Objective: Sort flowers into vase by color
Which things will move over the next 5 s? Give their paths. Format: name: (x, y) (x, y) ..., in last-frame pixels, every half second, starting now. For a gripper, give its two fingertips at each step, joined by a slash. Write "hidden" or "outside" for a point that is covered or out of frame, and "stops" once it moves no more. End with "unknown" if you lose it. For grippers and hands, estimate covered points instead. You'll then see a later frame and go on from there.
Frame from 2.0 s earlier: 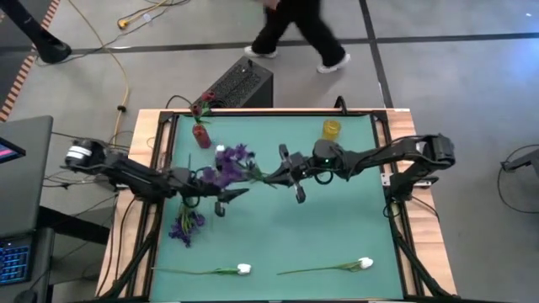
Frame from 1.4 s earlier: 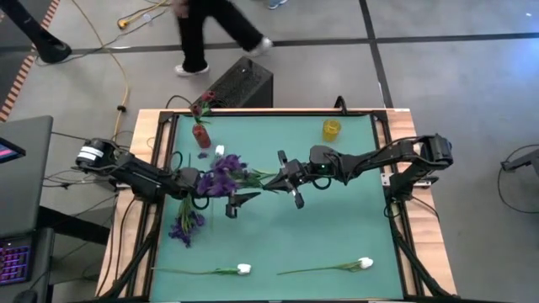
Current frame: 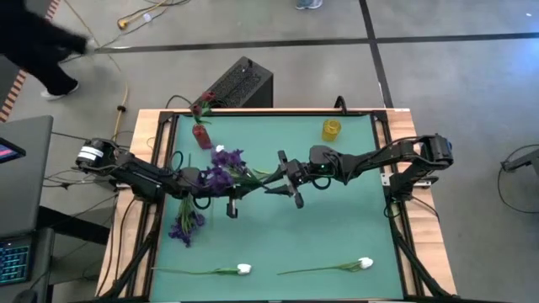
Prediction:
purple flower bunch: (230, 173) (204, 158) (147, 119) (137, 110) (147, 104) (157, 93) (169, 92) (179, 94) (180, 97) (178, 100) (178, 103)
robot's left gripper: (261, 185)/(261, 185) (241, 164)/(241, 164) (188, 129)/(188, 129) (170, 120)/(170, 120) (176, 113)/(176, 113) (180, 108)/(180, 108) (184, 109)/(184, 109) (192, 115)/(192, 115) (195, 118)/(195, 118) (191, 121)/(197, 124) (189, 127)/(196, 132)
robot's right gripper: (265, 191)/(262, 183) (279, 184)/(275, 170) stops

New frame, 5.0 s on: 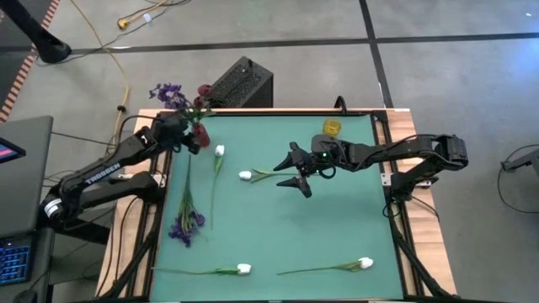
purple flower bunch: (186, 215) (186, 215) (186, 215) (186, 215) (185, 216) (181, 218) (177, 221) (196, 221) (214, 221) (233, 221) (230, 225)
white tulip: (216, 175) (216, 175) (216, 175) (216, 175) (216, 175) (216, 175) (216, 175) (221, 178) (225, 180) (229, 183) (229, 183)
robot's left gripper: (189, 127)/(196, 132) (191, 142)/(197, 148) (190, 172)/(195, 177) (185, 183)/(191, 188) (187, 183)/(195, 188) (187, 187)/(194, 192) (194, 197)/(194, 198) (212, 190)/(212, 190) (244, 190)/(244, 190) (250, 199)/(250, 199) (250, 199)/(250, 199)
robot's right gripper: (276, 184)/(274, 170) (277, 186)/(274, 172) (277, 191)/(274, 177) (277, 191)/(274, 177) (278, 191)/(274, 176) (278, 191)/(274, 176) (279, 191)/(276, 176) (283, 202)/(276, 187) (269, 199)/(264, 188) (255, 186)/(251, 180) (255, 184)/(252, 181)

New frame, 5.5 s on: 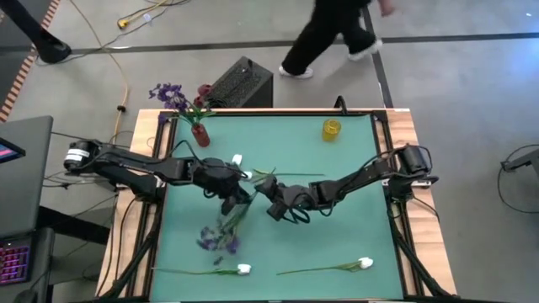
purple flower bunch: (227, 228) (248, 237) (249, 203) (240, 164) (236, 156) (233, 156) (217, 139) (189, 111) (186, 109) (189, 107) (190, 104)
robot's left gripper: (251, 197)/(252, 200) (247, 170)/(248, 180) (253, 168)/(253, 180) (256, 164)/(257, 183) (257, 160)/(258, 174) (257, 164)/(257, 165) (237, 141)/(237, 141) (201, 122)/(201, 122) (194, 120)/(194, 120) (194, 115)/(194, 115) (195, 112)/(195, 112)
robot's right gripper: (256, 188)/(255, 187) (267, 205)/(267, 203) (268, 190)/(267, 188) (256, 178)/(256, 176) (255, 174)/(254, 172) (256, 175)/(254, 166) (264, 169)/(261, 150) (265, 170)/(262, 152) stops

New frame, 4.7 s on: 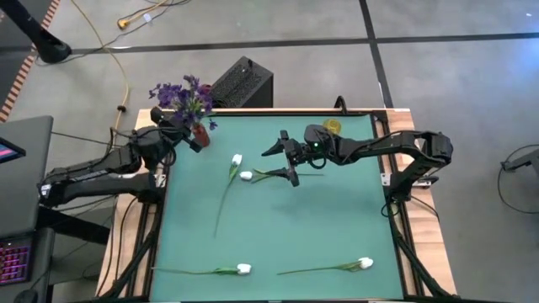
purple flower bunch: (190, 105) (190, 104) (190, 104) (190, 103) (191, 102) (191, 101) (188, 97) (185, 100) (183, 101) stops
red flowers: (201, 102) (201, 102) (201, 102) (201, 102) (201, 102) (200, 102) (196, 103) (196, 106) (195, 107) stops
robot's left gripper: (195, 113)/(195, 113) (195, 112)/(195, 112) (195, 113)/(195, 113) (196, 113)/(196, 113) (197, 113)/(197, 113) (195, 113)/(195, 113) (198, 119)/(198, 119) (195, 119)/(195, 119) (191, 123)/(191, 123) (191, 128)/(191, 128) (189, 129)/(189, 129)

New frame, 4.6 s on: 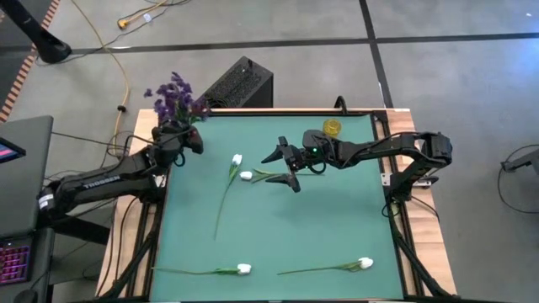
white tulip: (269, 175) (269, 175) (269, 175) (269, 175) (269, 175) (269, 175) (269, 175) (269, 175) (269, 175) (271, 176) (278, 161)
red flowers: (195, 111) (194, 111) (194, 111) (192, 110) (186, 104) (182, 101) stops
robot's left gripper: (191, 129)/(191, 129) (189, 129)/(189, 129) (188, 129)/(192, 130) (187, 129)/(194, 132) (184, 127)/(191, 130) (188, 138)/(194, 142) (203, 158)/(206, 162) (225, 180)/(225, 187) (228, 180)/(230, 188) stops
robot's right gripper: (265, 181)/(262, 163) (265, 180)/(262, 162) (265, 180)/(262, 163) (265, 180)/(262, 163) (265, 180)/(262, 163) (265, 180)/(262, 163) (271, 190)/(268, 173) (281, 189)/(281, 172) (279, 182)/(281, 168) (283, 181)/(284, 173) (285, 170)/(285, 170)

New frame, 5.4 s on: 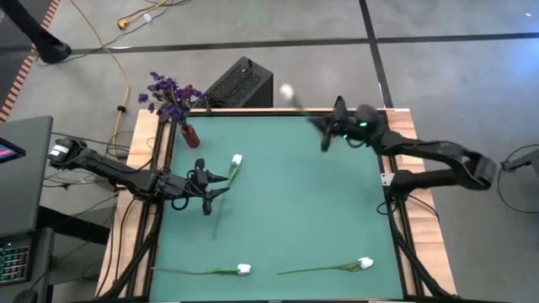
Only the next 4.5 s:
white tulip: (302, 109) (317, 88) (322, 81) (317, 89) (314, 93) stops
robot's left gripper: (229, 180)/(230, 188) (228, 177)/(230, 185) (228, 177)/(230, 185) (228, 176)/(230, 183) (227, 173)/(230, 181) (228, 173)/(230, 181) (228, 174)/(230, 181) (231, 176)/(232, 184) (243, 187)/(243, 196) (264, 192)/(264, 202)
robot's right gripper: (305, 123)/(305, 123) (324, 93)/(324, 92) (324, 90)/(324, 90) (320, 99)/(320, 99) (320, 103)/(321, 103) (321, 112)/(323, 110) (328, 117)/(334, 111) (321, 149)/(326, 141) (318, 207)/(317, 197) (327, 250)/(325, 239)

